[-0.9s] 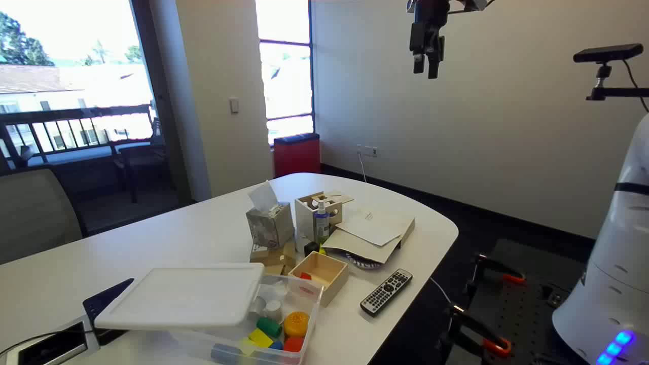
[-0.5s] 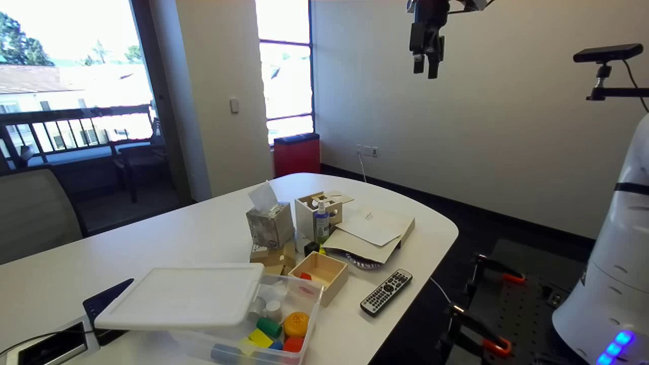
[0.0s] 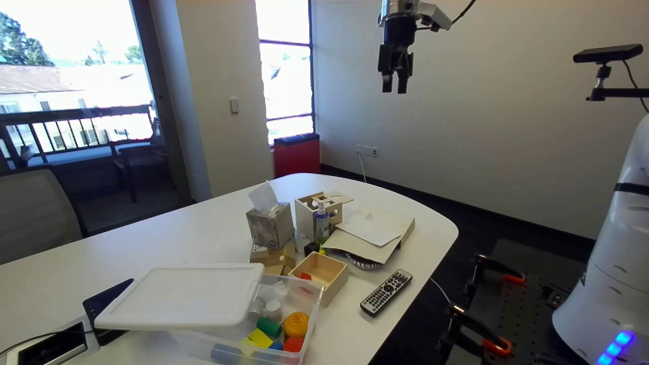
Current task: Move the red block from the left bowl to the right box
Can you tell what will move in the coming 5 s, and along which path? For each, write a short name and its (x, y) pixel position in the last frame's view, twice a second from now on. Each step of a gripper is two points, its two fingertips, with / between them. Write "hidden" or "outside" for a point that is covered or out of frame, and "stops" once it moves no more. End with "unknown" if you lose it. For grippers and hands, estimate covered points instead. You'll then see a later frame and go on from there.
round red block: (292, 348) (292, 348) (292, 348) (292, 348) (292, 348) (292, 348) (292, 348) (292, 348) (292, 348) (288, 338) (284, 327)
gripper: (401, 93)/(388, 91) (351, 152)/(338, 159) (336, 222)/(326, 237) (319, 267)/(310, 287) (293, 284)/(287, 305) (283, 299)/(278, 320) (290, 318)/(285, 340) (294, 332)/(289, 355) (295, 342)/(291, 358) (294, 348)/(292, 354) (290, 335)/(288, 340)

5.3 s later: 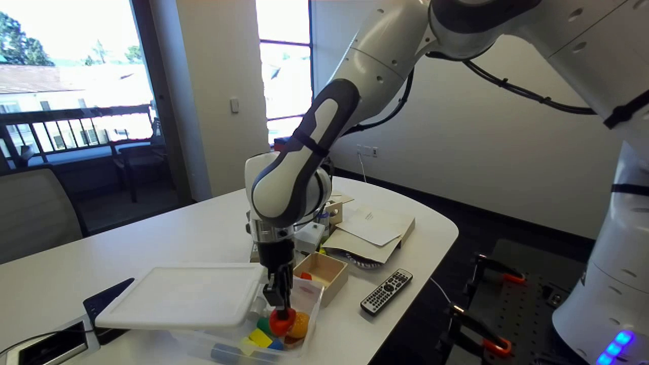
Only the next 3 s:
round red block: (282, 321) (298, 274) (314, 227) (321, 236) (316, 253) (315, 263) (315, 268)
gripper: (286, 313)/(283, 318) (290, 259)/(288, 263) (318, 221)/(315, 225) (325, 230)/(322, 233) (320, 249)/(317, 252) (319, 255)/(314, 261) (318, 241)/(306, 255)

